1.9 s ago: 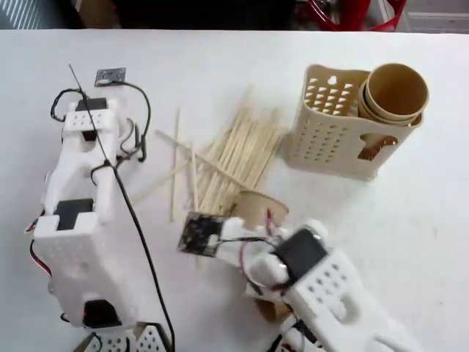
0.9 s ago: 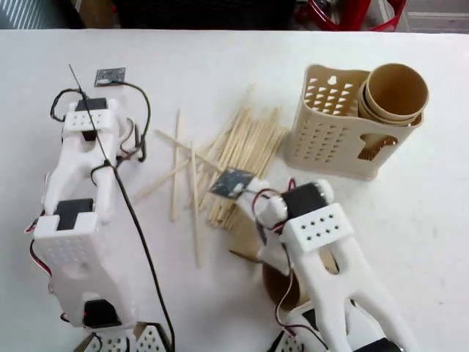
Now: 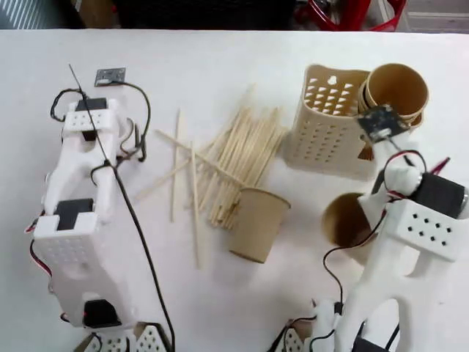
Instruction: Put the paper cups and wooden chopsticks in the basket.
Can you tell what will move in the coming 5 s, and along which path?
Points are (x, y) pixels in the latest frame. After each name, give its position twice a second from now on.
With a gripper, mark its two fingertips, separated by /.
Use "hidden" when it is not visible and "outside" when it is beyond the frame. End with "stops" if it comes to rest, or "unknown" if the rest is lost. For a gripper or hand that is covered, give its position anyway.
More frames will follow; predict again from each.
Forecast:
brown paper cup: (354, 228) (378, 162) (410, 67) (408, 79) (401, 86) (394, 91) (391, 94) stops
brown paper cup: (258, 225) (258, 225) (258, 225) (258, 225) (258, 225) (258, 225) (258, 225) (258, 225) (258, 225) (259, 226) (249, 239)
right gripper: (361, 214)/(371, 209) (402, 156)/(415, 155) (442, 71)/(455, 71) (430, 82)/(443, 83) (419, 90)/(434, 92) (408, 98)/(425, 101) (361, 130)/(377, 127) (288, 179)/(302, 164) (270, 210)/(282, 193) (271, 220)/(284, 203) (269, 229)/(276, 211)

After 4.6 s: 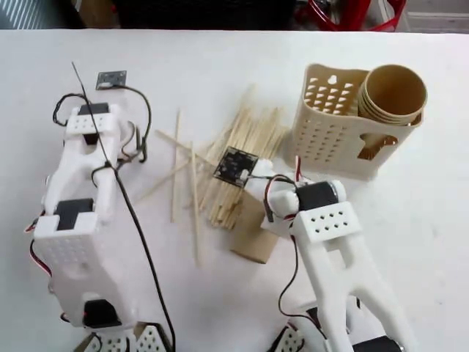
brown paper cup: (259, 226) (246, 242) (251, 233) (252, 232) (250, 231) (253, 234) (254, 235) (254, 235) (254, 235) (254, 237) (253, 239)
left gripper: (135, 159)/(144, 161) (135, 159)/(144, 161) (135, 159)/(144, 161) (135, 159)/(144, 161) (135, 159)/(144, 161) (135, 159)/(144, 161) (154, 175)/(164, 183) (178, 196)/(189, 210) (202, 216)/(215, 238) (209, 221)/(221, 242) (212, 223)/(224, 243)
right gripper: (272, 221)/(285, 204) (268, 230)/(274, 213) (282, 225)/(295, 205) (272, 230)/(286, 209) (265, 228)/(280, 208) (283, 203)/(300, 184) (287, 201)/(305, 184) (287, 206)/(306, 191) (287, 212)/(306, 198) (279, 217)/(298, 202) (269, 223)/(290, 205)

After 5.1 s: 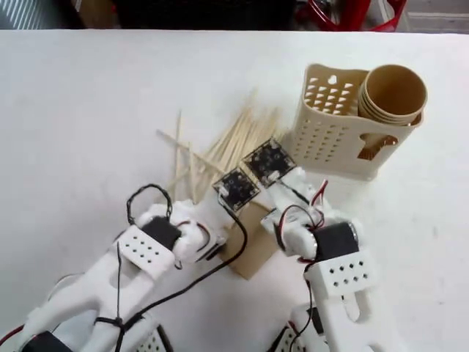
brown paper cup: (253, 240) (253, 243) (251, 244) (248, 253) (246, 265) (246, 265) (246, 265) (243, 264) (240, 262) (228, 262) (213, 263)
left gripper: (213, 223)/(224, 243) (211, 230)/(222, 253) (214, 231)/(225, 249) (217, 232)/(227, 247) (220, 222)/(231, 238) (231, 184)/(249, 205) (238, 194)/(265, 217) (234, 190)/(254, 206) (231, 186)/(243, 195) (226, 195)/(235, 203) (220, 209)/(228, 215)
right gripper: (267, 224)/(289, 205) (271, 224)/(292, 205) (263, 225)/(284, 207) (259, 234)/(282, 212) (279, 244)/(306, 223) (337, 242)/(359, 242) (341, 248)/(360, 249) (340, 249)/(359, 249) stops

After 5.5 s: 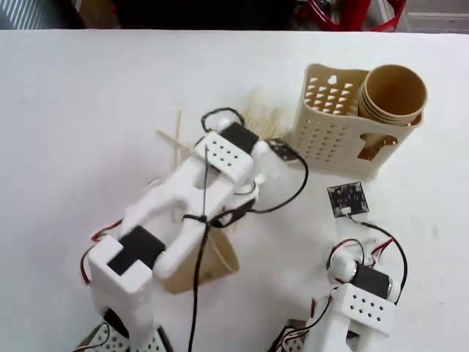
brown paper cup: (199, 263) (283, 184) (367, 104) (409, 80) (413, 85) (403, 84) (396, 91) stops
left gripper: (214, 222)/(221, 227) (276, 150)/(285, 158) (337, 77)/(348, 88) (379, 64)/(391, 74) (392, 72)/(407, 87) (358, 56)/(378, 78) (257, 79)/(273, 90) (169, 129)/(180, 131) (167, 134)/(177, 135) (163, 133)/(172, 134) (145, 134)/(155, 134)
right gripper: (336, 251)/(354, 250) (334, 251)/(352, 250) (333, 251)/(350, 249) (332, 251)/(350, 249) (332, 251)/(350, 249) (332, 251)/(350, 249) (345, 230)/(363, 229) (384, 158)/(402, 160) (411, 95)/(427, 99) (408, 90)/(424, 94) (356, 108)/(370, 106)

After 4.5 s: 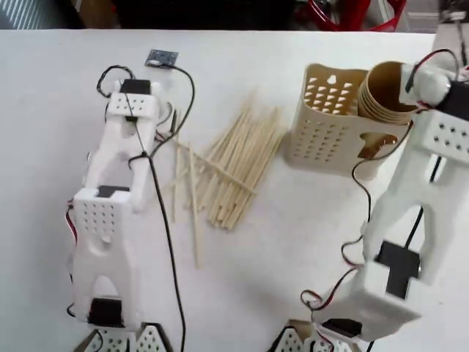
wooden chopstick: (206, 162) (206, 162) (206, 162) (218, 158) (274, 96) (335, 43) (352, 50) (364, 80) (370, 95) (373, 99) (376, 103)
left gripper: (163, 133)/(172, 134) (145, 134)/(155, 134) (116, 135)/(125, 134) (99, 136)/(108, 133) (99, 136)/(108, 133) (99, 136)/(108, 133) (99, 136)/(108, 133) (104, 137)/(112, 135) (116, 139)/(127, 138) (134, 141)/(149, 142) (152, 143)/(171, 147)
right gripper: (408, 90)/(424, 94) (356, 108)/(370, 106) (264, 152)/(276, 140) (221, 170)/(228, 161) (275, 109)/(281, 106) (333, 50)/(341, 50) (342, 59)/(351, 61) (336, 80)/(359, 82) (342, 115)/(369, 117) (356, 159)/(380, 162) (371, 204)/(391, 207)

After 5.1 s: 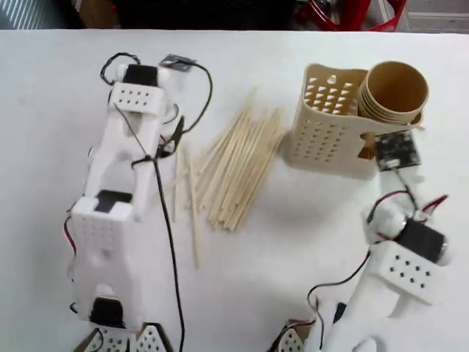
wooden chopstick: (177, 166) (177, 166) (176, 165) (176, 163) (200, 80) (312, 44) (356, 46) (356, 50) (352, 84) (352, 92) (352, 92)
wooden chopstick: (186, 173) (186, 173) (183, 172) (175, 169) (169, 165) stops
left gripper: (156, 144)/(176, 147) (161, 167)/(184, 175) (165, 182)/(187, 192) (169, 179)/(178, 183) (183, 106)/(191, 109) (293, 69)/(300, 75) (334, 70)/(340, 76) (334, 77)/(341, 82) (326, 75)/(342, 87) (214, 71)/(234, 79) (136, 122)/(151, 124)
right gripper: (374, 213)/(393, 216) (331, 237)/(349, 235) (324, 241)/(341, 236) (323, 241)/(340, 237) (323, 241)/(340, 237) (323, 241)/(340, 237) (323, 241)/(340, 237) (323, 241)/(340, 237) (323, 241)/(340, 237) (323, 241)/(339, 237) (304, 233)/(321, 225)

